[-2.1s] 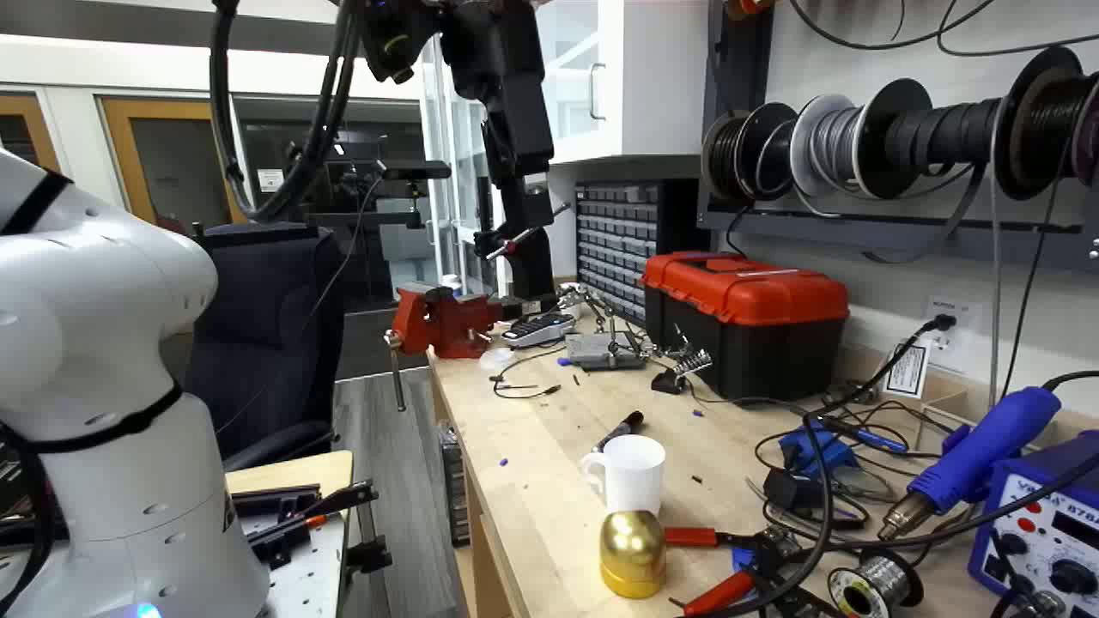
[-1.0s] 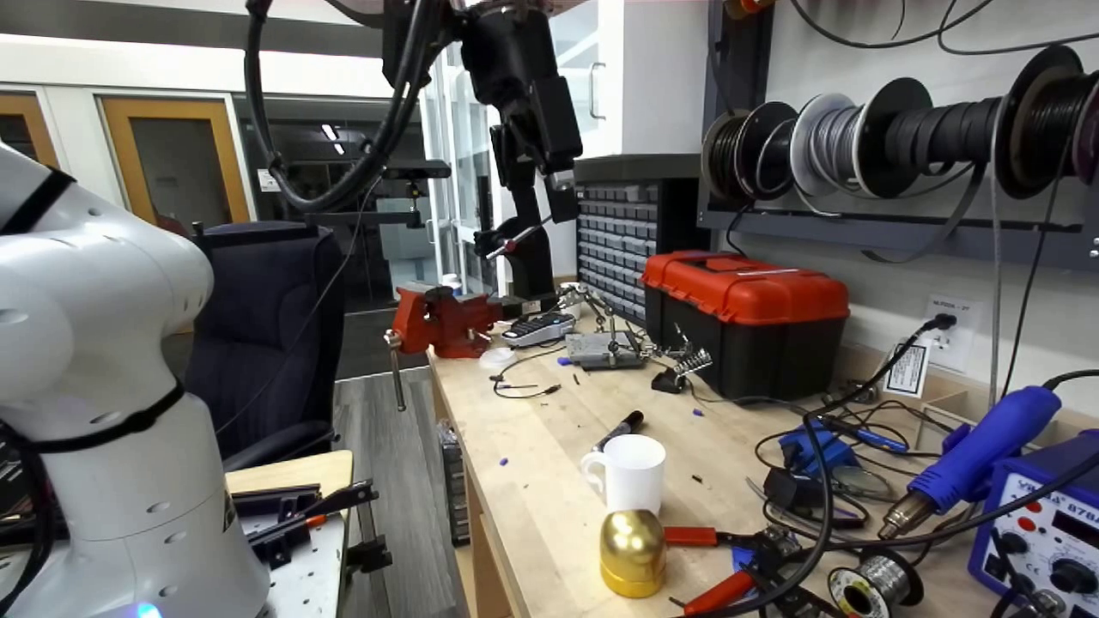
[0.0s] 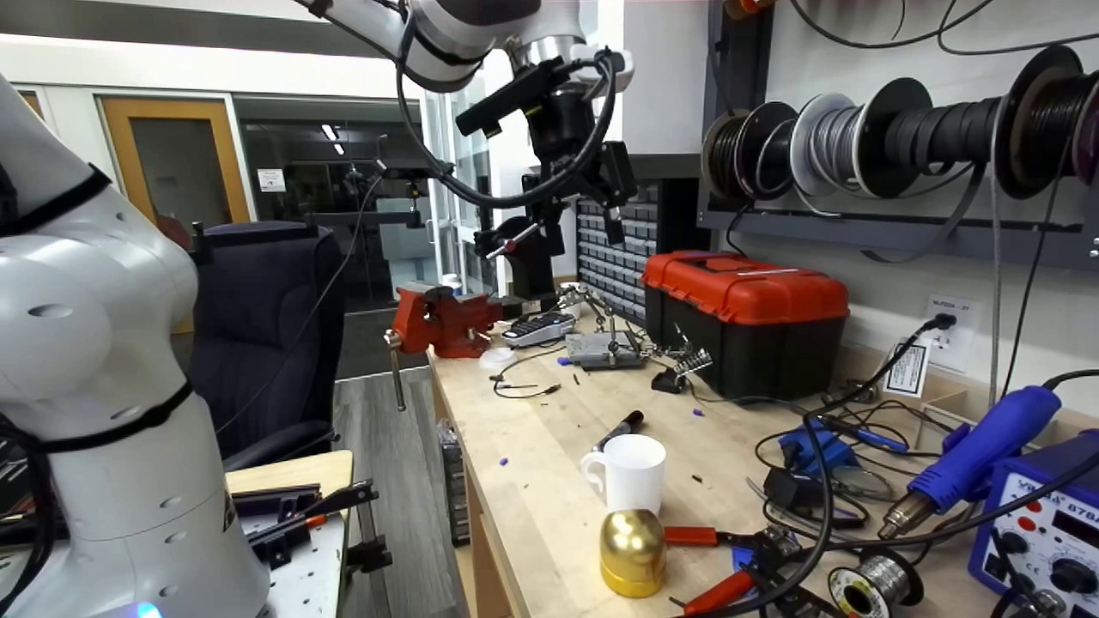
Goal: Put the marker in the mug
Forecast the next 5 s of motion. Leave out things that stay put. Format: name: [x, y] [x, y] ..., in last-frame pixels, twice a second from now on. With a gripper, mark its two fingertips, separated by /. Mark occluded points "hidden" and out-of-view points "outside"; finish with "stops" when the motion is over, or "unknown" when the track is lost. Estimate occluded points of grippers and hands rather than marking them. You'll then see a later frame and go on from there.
gripper: [616, 244]/[561, 255] [593, 281]/[542, 281] [581, 299]/[531, 295] [586, 302]/[536, 298] [607, 312]/[558, 307] [631, 327]/[583, 320] [647, 348]/[599, 339] [648, 373]/[600, 361] [647, 391]/[600, 376] [646, 395]/[599, 380] [646, 414]/[600, 397]

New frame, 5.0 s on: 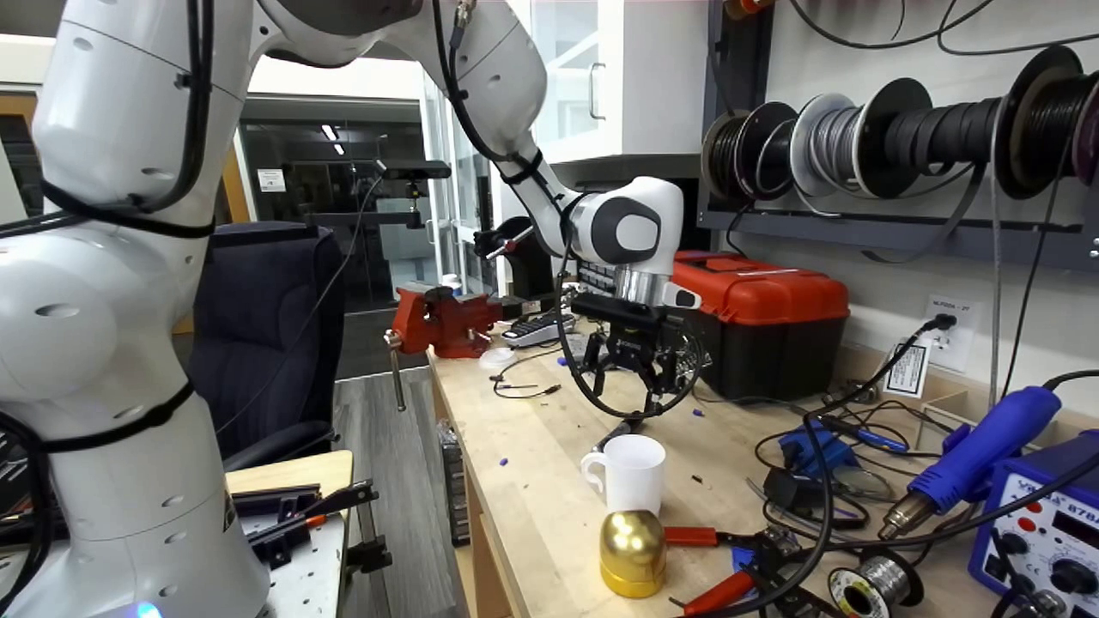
black and gray marker: [618, 433] [618, 433] [618, 433] [619, 433] [622, 431] [625, 419] [631, 402] [627, 397] [622, 395] [637, 401] [652, 407]
gripper: [646, 414]/[600, 397] [644, 426]/[597, 409] [639, 436]/[601, 421] [636, 435]/[623, 430] [635, 434]/[626, 430] [642, 413]/[632, 409] [650, 395]/[641, 392] [653, 388]/[644, 385] [640, 375]/[631, 371] [658, 361]/[648, 358] [677, 378]/[668, 374]

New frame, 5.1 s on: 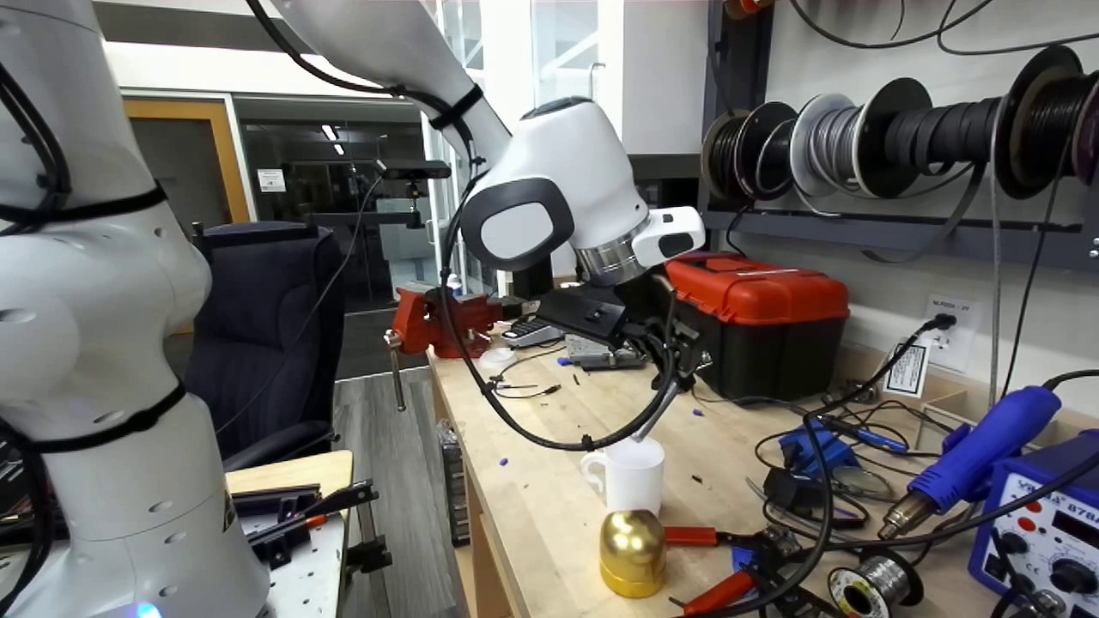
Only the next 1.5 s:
black and gray marker: [656, 409] [652, 420] [648, 432] [646, 439]
gripper: [684, 385]/[674, 381] [693, 409]/[683, 405] [693, 413]/[671, 403] [693, 413]/[671, 403]

